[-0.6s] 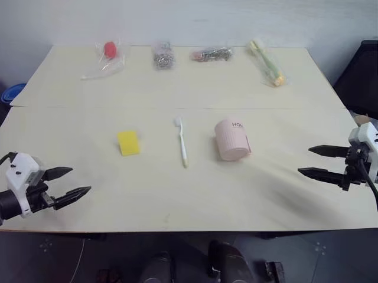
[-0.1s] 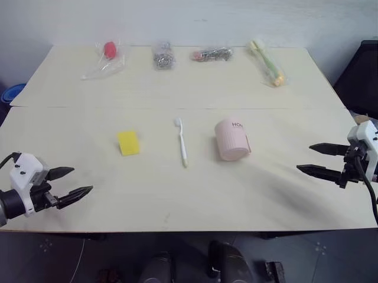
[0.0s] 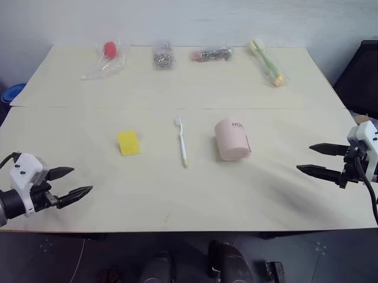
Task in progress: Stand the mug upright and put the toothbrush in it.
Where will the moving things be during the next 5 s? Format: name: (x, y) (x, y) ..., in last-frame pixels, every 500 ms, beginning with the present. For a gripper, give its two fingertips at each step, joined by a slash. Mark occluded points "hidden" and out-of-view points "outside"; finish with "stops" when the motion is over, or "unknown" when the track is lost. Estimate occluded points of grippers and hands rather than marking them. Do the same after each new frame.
yellow sponge: (128, 143) (130, 142) (131, 142) (130, 142) (133, 141) (134, 140) (115, 139) (33, 145) (15, 160) (15, 161) hidden
pink mug: (232, 140) (233, 140) (234, 140) (234, 140) (236, 140) (239, 141) (237, 141) (234, 141) (237, 141) (233, 140) (223, 140)
left gripper: (75, 169)/(93, 186) (93, 157)/(115, 168) (111, 145)/(136, 149) (123, 136)/(152, 138) (124, 139)/(150, 140) (123, 141)/(145, 143) (107, 140)/(127, 141) (24, 145)/(47, 145) (6, 112)/(35, 111) (69, 87)/(91, 96) (161, 141)/(169, 170)
right gripper: (308, 147)/(296, 166) (284, 143)/(272, 165) (260, 140)/(249, 164) (252, 138)/(241, 163) (252, 139)/(241, 165) (252, 139)/(240, 165) (247, 139)/(236, 165) (236, 141)/(228, 168) (232, 137)/(224, 163) (248, 131)/(233, 147) (250, 135)/(237, 140)

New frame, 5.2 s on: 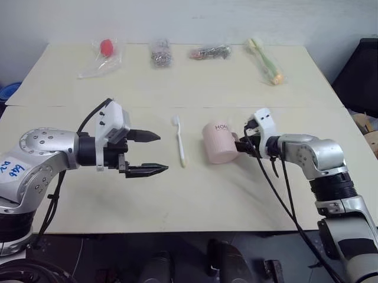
pink mug: (220, 142) (207, 139) (207, 136) (187, 147) (194, 159) (199, 156) (201, 156) (206, 156) (211, 156) (214, 157) (214, 157)
white toothbrush: (180, 141) (178, 141) (175, 142) (173, 143) (174, 141) (178, 141) (180, 141) (185, 141) (190, 141) (192, 140) (187, 79)
left gripper: (161, 138)/(169, 167) (152, 136)/(162, 163) (155, 137)/(165, 163) (156, 136)/(165, 162) (152, 137)/(162, 162) (157, 138)/(167, 162) (166, 136)/(174, 156) (179, 129)/(184, 139) (190, 126)/(193, 130) (193, 130)/(196, 134) (191, 71)/(193, 74)
right gripper: (238, 139)/(233, 144) (224, 131)/(220, 134) (227, 123)/(223, 125) (207, 133)/(201, 134) (221, 134)/(206, 163) (230, 131)/(212, 154) (237, 129)/(220, 154) (254, 117)/(241, 150) (263, 108)/(249, 144) (259, 106)/(242, 140) (271, 114)/(254, 145)

